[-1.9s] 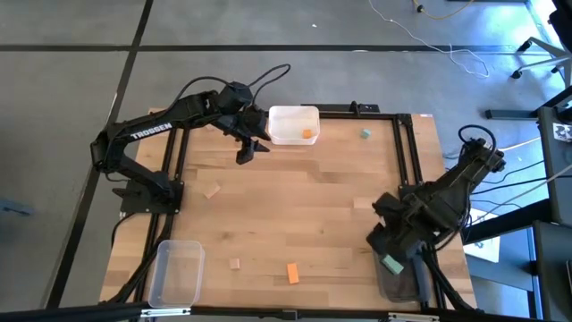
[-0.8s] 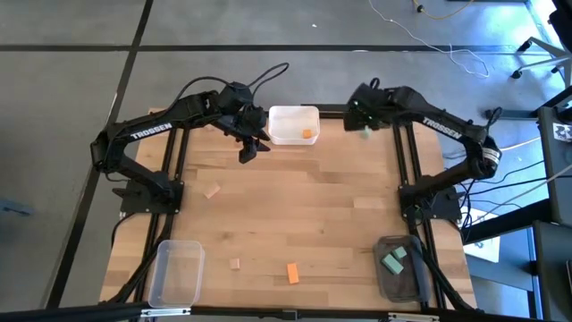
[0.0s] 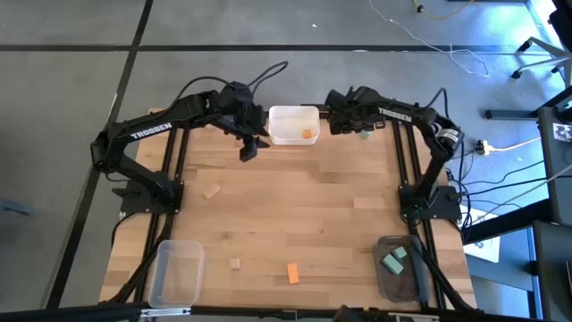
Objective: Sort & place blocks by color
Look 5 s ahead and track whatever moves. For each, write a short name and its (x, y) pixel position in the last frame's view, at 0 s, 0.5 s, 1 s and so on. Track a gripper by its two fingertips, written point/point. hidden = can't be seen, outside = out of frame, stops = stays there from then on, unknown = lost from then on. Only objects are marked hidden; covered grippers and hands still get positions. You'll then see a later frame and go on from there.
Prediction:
robot's right gripper: (353, 129)/(364, 128) (357, 129)/(368, 129) (356, 134)/(366, 135) (358, 128)/(368, 130) (360, 133)/(370, 133) (363, 144)/(374, 144) (360, 137)/(369, 139) (361, 134)/(371, 137) (360, 133)/(369, 137) (364, 134)/(368, 135) (364, 137)/(364, 137)

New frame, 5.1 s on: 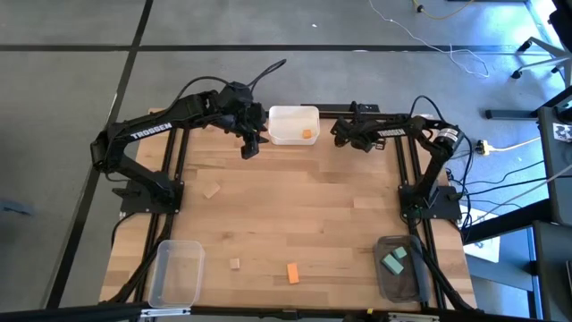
robot's right gripper: (361, 139)/(361, 139) (355, 137)/(355, 137) (362, 130)/(364, 127) (367, 130)/(367, 123) (359, 132)/(360, 126) (353, 155)/(353, 150) (352, 156)/(352, 151) (349, 154)/(349, 148) (347, 153)/(348, 148) (350, 152)/(356, 141) (347, 148)/(354, 137)

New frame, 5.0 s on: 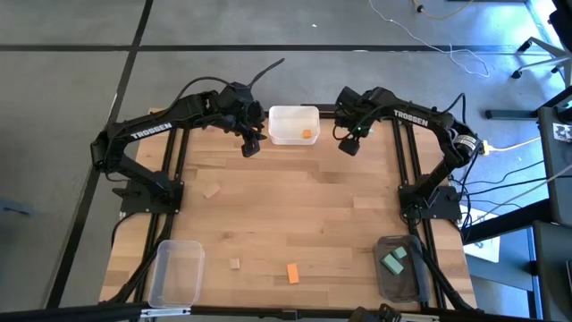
robot's right gripper: (347, 148)/(354, 137) (351, 145)/(358, 132) (362, 130)/(372, 120) (363, 135)/(372, 124) (359, 134)/(369, 125) (363, 133)/(371, 126) (365, 130)/(368, 128) (366, 130)/(367, 129) (361, 131)/(361, 131) (344, 140)/(344, 140) (328, 164)/(328, 163)

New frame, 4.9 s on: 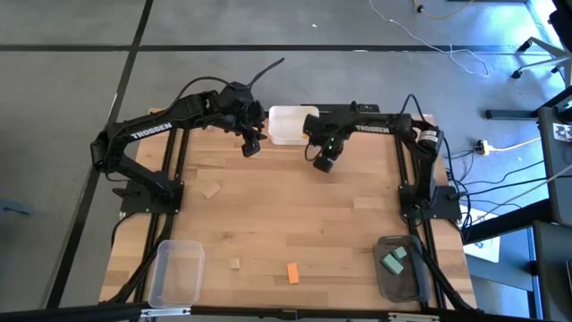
robot's left gripper: (265, 127)/(267, 137) (265, 127)/(267, 137) (265, 127)/(267, 137) (265, 127)/(267, 137) (265, 127)/(267, 137) (265, 127)/(267, 137) (265, 127)/(267, 136) (265, 126)/(268, 136) (265, 126)/(268, 136) (268, 124)/(271, 134) (274, 152)/(270, 161)
robot's right gripper: (331, 158)/(331, 158) (323, 185)/(323, 185) (317, 199)/(317, 199) (324, 206)/(324, 206) (332, 200)/(332, 200) (353, 207)/(353, 207) (370, 212)/(370, 212) (390, 227)/(390, 227) (403, 242)/(403, 242) (404, 254)/(404, 254) (401, 252)/(401, 252)

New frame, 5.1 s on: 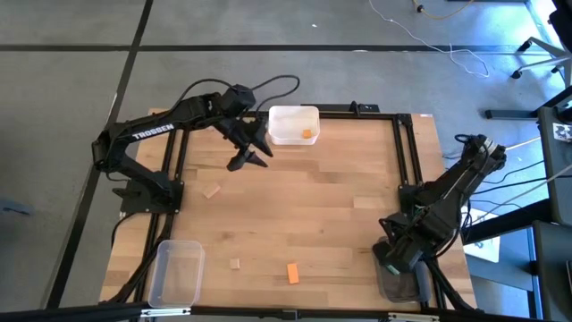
robot's left gripper: (273, 156)/(268, 165) (270, 161)/(264, 170) (269, 159)/(265, 169) (266, 162)/(261, 171) (255, 169)/(250, 177) (227, 168)/(233, 175) (216, 176)/(223, 184) (206, 177)/(215, 183) (207, 185)/(215, 190) (210, 187)/(217, 192) (207, 193)/(212, 197)
robot's right gripper: (399, 253)/(399, 253) (396, 246)/(396, 246) (395, 246)/(396, 245) (389, 251)/(392, 249) (369, 226)/(372, 224) (367, 195)/(369, 192) (341, 184)/(342, 181) (331, 189)/(333, 185) stops

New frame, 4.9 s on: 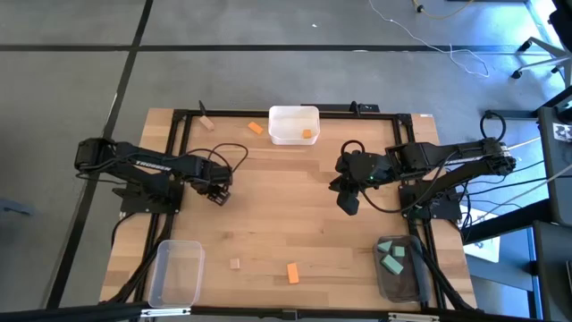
robot's left gripper: (206, 192)/(213, 196) (214, 194)/(219, 198) (217, 203)/(221, 207) (186, 245)/(191, 250) (173, 262)/(179, 266) (183, 282)/(189, 286) (190, 285)/(196, 289) (188, 283)/(198, 288) (202, 253)/(210, 260) (228, 245)/(232, 255) (235, 259)/(235, 271)
robot's right gripper: (329, 188)/(330, 185) (326, 188)/(327, 184) (326, 188)/(327, 184) (322, 181)/(323, 178) (320, 182)/(321, 178) (320, 182)/(321, 178) (319, 181)/(320, 177) (319, 181)/(319, 177) (319, 183)/(319, 179) (318, 179)/(319, 175) (318, 178)/(319, 174)

